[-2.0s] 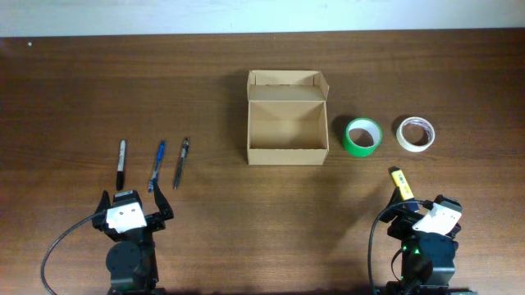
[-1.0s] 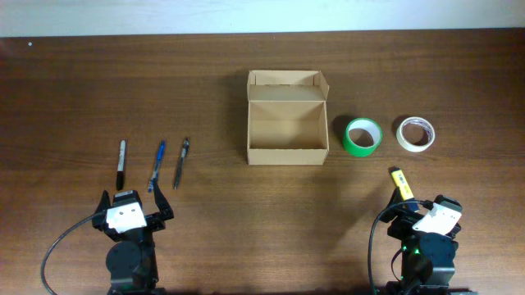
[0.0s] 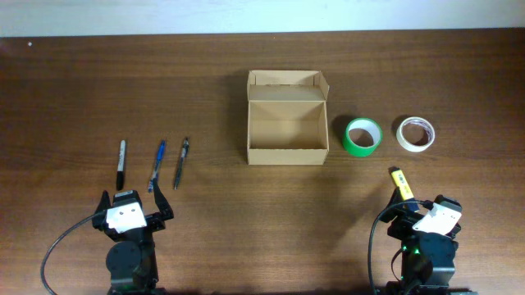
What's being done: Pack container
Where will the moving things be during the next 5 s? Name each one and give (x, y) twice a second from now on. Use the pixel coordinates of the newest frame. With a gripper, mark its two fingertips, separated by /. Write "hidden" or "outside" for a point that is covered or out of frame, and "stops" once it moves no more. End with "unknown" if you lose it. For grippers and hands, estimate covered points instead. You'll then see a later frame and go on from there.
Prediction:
green tape roll: (363, 137) (363, 137) (363, 137) (363, 137) (363, 137) (363, 137) (362, 137) (348, 132) (305, 112) (272, 99) (272, 117)
robot's left gripper: (109, 192)/(153, 181) (118, 185)/(163, 179) (110, 157)/(160, 156) (107, 77)/(156, 78) (123, 90)/(165, 90) stops
robot's right gripper: (398, 190)/(438, 205) (391, 190)/(431, 202) (385, 178)/(427, 184) (397, 123)/(447, 127) (374, 107)/(409, 116) (369, 126)/(397, 135) (368, 137)/(388, 143) (378, 146)/(379, 147) (354, 70)/(354, 70) (285, 91)/(285, 90) (284, 111)/(284, 111)

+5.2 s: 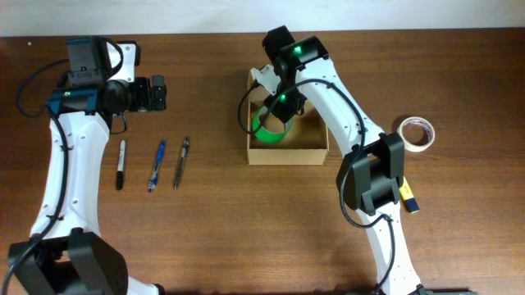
white tape roll: (415, 134) (415, 134) (415, 134) (415, 134) (415, 134) (415, 134) (417, 136) (366, 102) (297, 88) (272, 123) (271, 129)
robot's right gripper: (281, 116)/(282, 116) (280, 127)/(284, 124) (282, 107)/(293, 98) (460, 67)/(491, 73) (428, 125)/(446, 136) (423, 136)/(440, 146) (430, 147)/(433, 148) (412, 117)/(412, 117) (287, 86)/(288, 85) (282, 111)/(282, 111) (279, 120)/(279, 120)

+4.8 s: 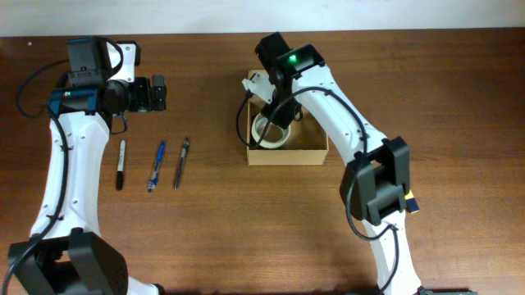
yellow highlighter: (404, 189) hidden hidden (404, 189) (404, 189) (406, 190) (407, 183) (408, 165) (333, 84) (299, 116) (296, 132)
robot's right gripper: (279, 119)/(280, 119) (282, 124)/(290, 116) (318, 73)/(337, 59) (403, 142)/(433, 142) (388, 177)/(414, 173) (394, 187)/(415, 182) (404, 185)/(413, 183) (403, 155)/(407, 155) (319, 82)/(323, 78) (288, 123)/(289, 120) (287, 130)/(288, 128)

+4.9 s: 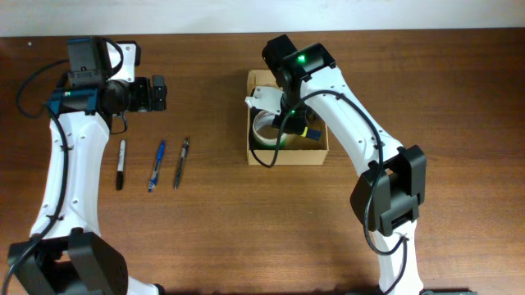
yellow highlighter: (297, 130) (295, 136) (291, 143) hidden hidden hidden hidden hidden hidden hidden hidden
robot's left gripper: (124, 91)/(165, 91) (124, 91)/(165, 91) (124, 91)/(166, 91) (124, 91)/(165, 91) (124, 91)/(166, 91) (129, 107)/(170, 105) (102, 142)/(141, 143) (111, 164)/(138, 164) (118, 164)/(143, 165) (111, 168)/(135, 165) (122, 165)/(135, 165)
robot's right gripper: (288, 130)/(289, 128) (283, 137)/(283, 135) (280, 144)/(280, 143) (280, 153)/(283, 138) (346, 64)/(387, 37) (481, 65)/outside (487, 67)/outside stops

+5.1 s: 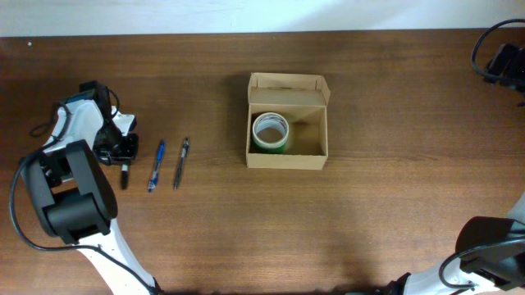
black and white marker: (126, 165) (132, 145) (145, 84) hidden (287, 143) hidden hidden hidden hidden hidden hidden
robot's left gripper: (127, 164)/(131, 164) (135, 157)/(136, 157) (205, 60)/(205, 61) (287, 118)/(287, 119) (288, 141)/(288, 142) (288, 147)/(288, 147) (282, 136)/(285, 152) (176, 63)/(200, 81) (143, 156)/(168, 159) (149, 167)/(167, 171) (154, 167)/(169, 170)

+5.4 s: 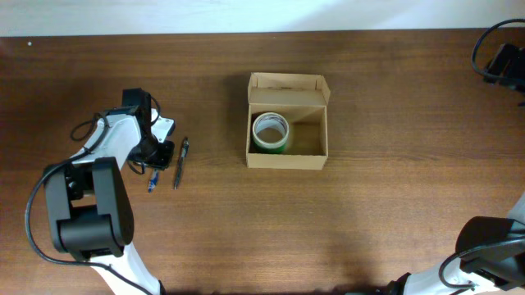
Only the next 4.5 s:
blue pen: (156, 166) (176, 122) (196, 78) (265, 113) (284, 131) (287, 138) (289, 145) (291, 152) stops
robot's left gripper: (156, 164)/(166, 166) (160, 168)/(160, 168) (184, 64)/(184, 64) (280, 117)/(280, 118) (289, 134)/(289, 134) (297, 153)/(297, 153) (286, 122)/(292, 138) (142, 99)/(171, 110) (166, 161)/(188, 166) (176, 160)/(186, 163)

